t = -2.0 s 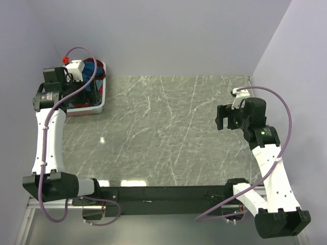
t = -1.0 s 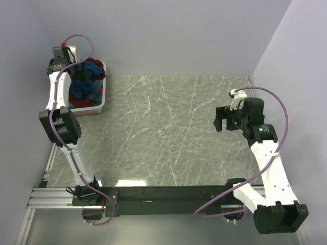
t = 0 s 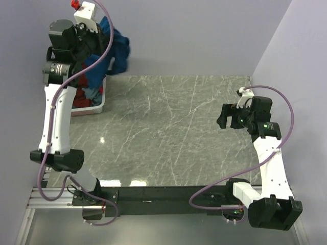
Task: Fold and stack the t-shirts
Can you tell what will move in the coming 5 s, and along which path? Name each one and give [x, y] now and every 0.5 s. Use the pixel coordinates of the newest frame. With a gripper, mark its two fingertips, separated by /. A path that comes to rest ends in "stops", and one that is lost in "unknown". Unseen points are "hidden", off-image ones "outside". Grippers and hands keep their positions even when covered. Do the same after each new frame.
dark blue t-shirt: [106, 53] [151, 110] [166, 130] [166, 130] [166, 130] [167, 127] [168, 125] [167, 131] [167, 136] stops
robot's left gripper: [109, 38]/[109, 38] [115, 68]/[130, 71] [122, 111]/[132, 115] [132, 144]/[139, 153] [136, 148]/[140, 156] [123, 143]/[123, 143] [111, 135]/[111, 135] [108, 141]/[111, 150] [106, 142]/[114, 147] [104, 146]/[112, 148] [107, 149]/[115, 150]
robot's right gripper: [218, 120]/[234, 119] [217, 121]/[233, 119] [208, 132]/[219, 129] [207, 149]/[215, 145] [206, 151]/[210, 147] [217, 141]/[217, 141] [236, 122]/[236, 122] [238, 125]/[242, 124] [179, 114]/[183, 110] [141, 139]/[143, 132] [134, 142]/[136, 134]

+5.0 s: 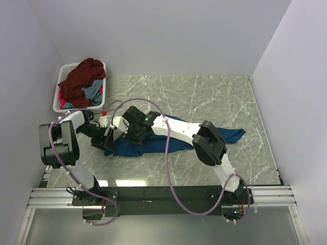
dark blue t-shirt: [167, 136] [167, 136] [167, 136] [167, 136] [169, 132] [173, 132] [178, 129] [178, 129] [178, 129] [178, 126] [177, 119]
robot's left gripper: [107, 149]/[115, 150] [108, 149]/[116, 150] [110, 150]/[114, 150] [112, 147]/[112, 147] [106, 141]/[113, 141] [105, 142]/[112, 144] [107, 144]/[114, 145] [108, 136]/[114, 138] [110, 143]/[112, 143] [109, 134]/[109, 134] [100, 107]/[100, 107]
robot's right gripper: [134, 142]/[136, 134] [133, 146]/[135, 138] [136, 143]/[136, 143] [147, 115]/[147, 115] [191, 93]/[191, 93] [200, 96]/[200, 96] [205, 84]/[205, 84] [205, 86]/[205, 86] [205, 87]/[205, 87] [216, 87]/[216, 87] [247, 80]/[247, 80]

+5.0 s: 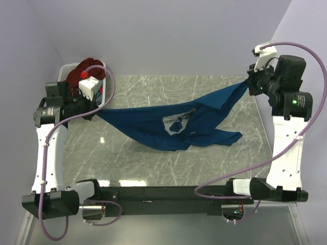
dark blue t-shirt: [178, 120] [167, 95] [180, 24] [188, 64] [173, 109] [173, 119] stops
robot's left gripper: [100, 109]/[100, 109] [100, 58]/[100, 58] outside [112, 84]/[112, 84] [112, 126]/[112, 126] [108, 137]/[111, 144] [126, 131]/[130, 139] [141, 132]/[145, 140] [181, 131]/[182, 141] [147, 130]/[152, 137] [140, 133]/[145, 139]
robot's right gripper: [246, 81]/[246, 81] [253, 43]/[253, 43] outside [248, 57]/[248, 57] [231, 129]/[232, 126] [224, 135]/[230, 127] [211, 123]/[214, 122] [224, 132]/[226, 132] [225, 132]/[230, 132] [215, 159]/[222, 154] [213, 156]/[215, 153]

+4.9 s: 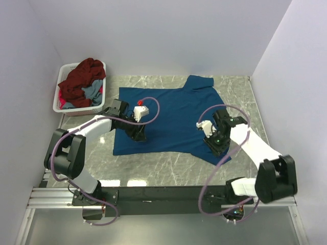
robot's left gripper: [140, 133]/[146, 140] [137, 133]/[143, 139] [134, 134]/[140, 140] [133, 134]/[139, 139] [132, 134]/[138, 139] [131, 134]/[137, 138] [131, 134]/[137, 138] [131, 134]/[137, 138] [131, 134]/[137, 138] [130, 133]/[136, 137] [128, 134]/[134, 138]
robot's right gripper: [214, 156]/[217, 153] [208, 162]/[210, 157] [210, 146]/[210, 146] [212, 139]/[217, 135] [211, 143]/[213, 140] [209, 149]/[212, 145] [209, 145]/[212, 142] [209, 144]/[212, 141] [210, 142]/[213, 140] [208, 142]/[208, 142] [195, 173]/[196, 166]

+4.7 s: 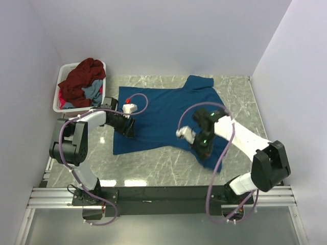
dark blue t-shirt: [175, 119] [175, 121] [176, 123] [175, 126] [174, 130] stops
robot's left gripper: [129, 133]/[135, 137] [126, 133]/[132, 137] [120, 133]/[127, 137] [117, 150]/[122, 156] [125, 113]/[131, 116] [129, 115]/[135, 117] [130, 119]/[136, 120] [130, 117]/[136, 118] [130, 117]/[137, 117] [152, 81]/[157, 82] [182, 85]/[184, 85]
robot's right gripper: [201, 160]/[201, 160] [198, 152]/[200, 148] [211, 141]/[213, 139] [220, 149]/[222, 146] [212, 95]/[213, 95] [187, 77]/[187, 77] [187, 81]/[187, 81] [184, 88]/[184, 88] [175, 88]/[175, 88] [185, 79]/[185, 80] [209, 97]/[209, 97]

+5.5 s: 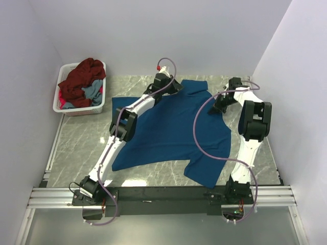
dark blue t-shirt: [174, 130] [174, 131] [173, 132] [173, 132] [174, 131] [175, 129] [176, 127] [176, 127] [176, 127] [176, 123] [176, 120]
robot's left gripper: [183, 88]/[183, 88] [183, 93]/[183, 93] [178, 92]/[178, 92] [155, 80]/[162, 77] [129, 113]/[136, 113] [124, 120]/[132, 120] [126, 112]/[134, 111] [127, 106]/[135, 106] [129, 101]/[134, 101] [127, 99]/[132, 99] [122, 97]/[131, 95]
robot's right gripper: [208, 113]/[208, 113] [204, 124]/[204, 124] [204, 127]/[204, 127] [208, 102]/[208, 102] [200, 109]/[200, 109] [210, 105]/[210, 105] [219, 99]/[219, 99] [217, 96]/[222, 96] [214, 101]/[214, 101] [218, 99]/[218, 99] [215, 88]/[215, 88]

